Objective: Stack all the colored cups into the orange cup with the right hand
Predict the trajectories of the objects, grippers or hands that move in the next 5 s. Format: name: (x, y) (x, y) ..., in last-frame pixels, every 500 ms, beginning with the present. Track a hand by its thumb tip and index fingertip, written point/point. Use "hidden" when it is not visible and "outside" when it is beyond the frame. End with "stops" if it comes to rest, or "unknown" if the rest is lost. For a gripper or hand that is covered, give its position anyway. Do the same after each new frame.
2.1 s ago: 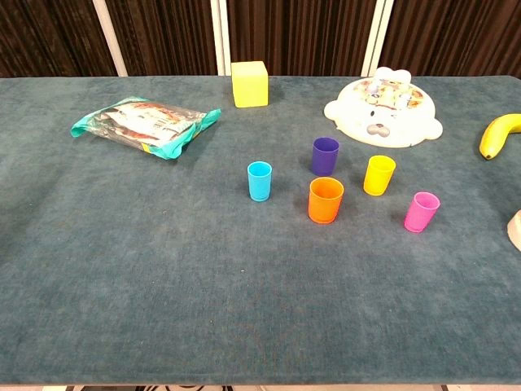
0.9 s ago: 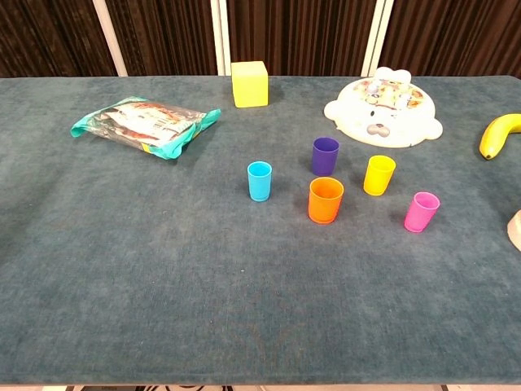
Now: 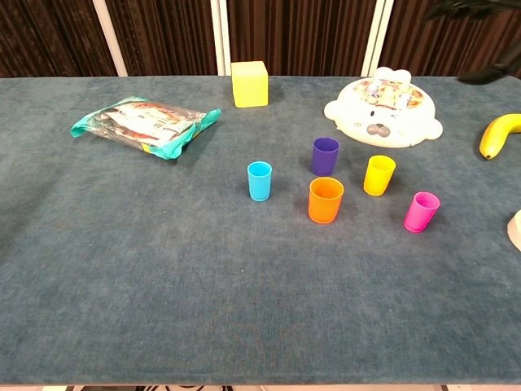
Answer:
purple cup: (325, 156) (325, 156) (325, 156) (325, 156) (325, 156) (324, 156) (322, 152) (322, 134) (335, 135) (336, 151) (335, 162)
right robot hand: (459, 79)/(424, 20) (372, 103)/(350, 63) (342, 132)/(326, 95) (334, 149)/(321, 115) (332, 156)/(323, 130) (328, 157)/(322, 136) (324, 152)/(319, 133) (325, 132)/(319, 112) (342, 132)/(329, 109) (345, 150)/(330, 125) (342, 164)/(328, 138)

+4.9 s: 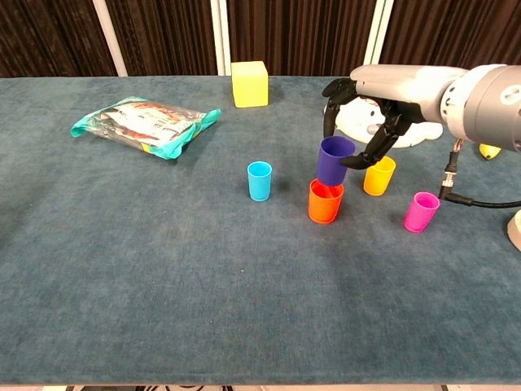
purple cup: (335, 160) (335, 169) (335, 175) (328, 194) (326, 199) stops
yellow cup: (379, 175) (379, 175) (379, 175) (379, 175) (379, 175) (379, 175) (379, 175) (379, 175) (379, 175) (379, 175) (364, 160)
right robot hand: (342, 162)/(328, 136) (341, 170)/(329, 146) (342, 176)/(329, 152) (343, 183)/(320, 141) (352, 169)/(328, 122) (371, 163)/(350, 122) (373, 175)/(355, 146) (379, 177)/(365, 154) (381, 176)/(370, 157) (381, 175)/(373, 157) (368, 159)/(359, 140)

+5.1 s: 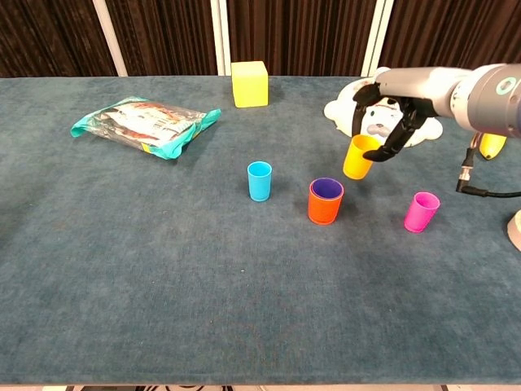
yellow cup: (361, 156) (340, 154) (340, 163) (337, 174) (326, 196) stops
right robot hand: (365, 156)/(356, 136) (346, 153)/(332, 132) (345, 163)/(333, 142) (343, 172)/(331, 151) (343, 182)/(325, 157) (333, 165)/(309, 119) (295, 166)/(276, 128) (277, 177)/(262, 145) (272, 181)/(260, 154) (266, 184)/(256, 159) (260, 185)/(253, 163)

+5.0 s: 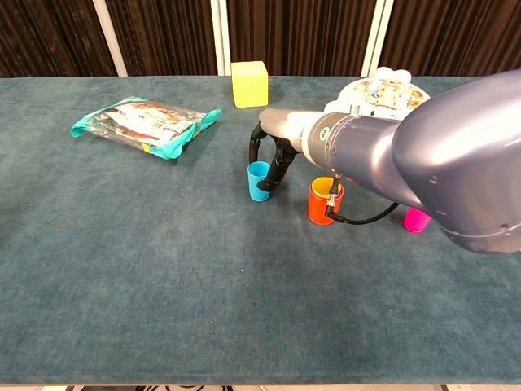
light blue cup: (260, 181) (260, 181) (262, 175) (268, 164) (310, 144) (331, 157) (332, 169) (332, 178) (327, 192) stops
right robot hand: (260, 185)/(253, 163) (259, 184)/(254, 163) (260, 177)/(257, 156) (266, 164)/(264, 144) (311, 145)/(306, 123) (335, 158)/(327, 136) (335, 170)/(328, 148) (338, 176)/(328, 152) (350, 169)/(330, 127) (403, 187)/(378, 146) (427, 208)/(404, 172)

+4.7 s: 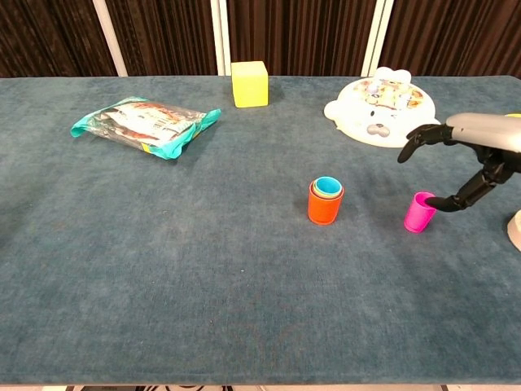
pink cup: (421, 212) (421, 212) (421, 212) (421, 212) (420, 211) (404, 188) (374, 156) (342, 149) (344, 161) (346, 171) (340, 175)
right robot hand: (427, 201)/(401, 160) (427, 212)/(407, 180) (424, 213)/(409, 188) (424, 213)/(412, 193) (424, 213)/(414, 195) (408, 190)/(399, 172) (379, 156)/(369, 138) (344, 148)/(336, 131) (344, 161)/(337, 143) (346, 171)/(339, 152) (339, 177)/(332, 158)

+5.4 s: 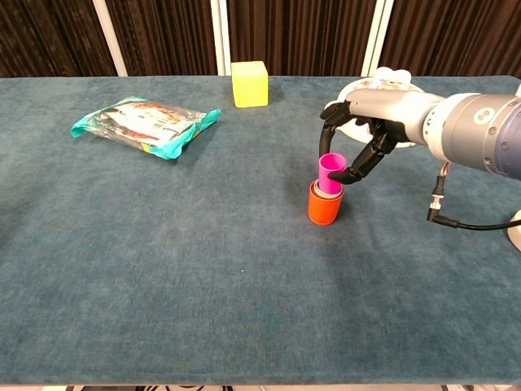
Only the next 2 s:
pink cup: (331, 173) (328, 190) stops
right robot hand: (330, 176)/(323, 156) (329, 183)/(312, 146) (356, 162)/(335, 103) outside outside

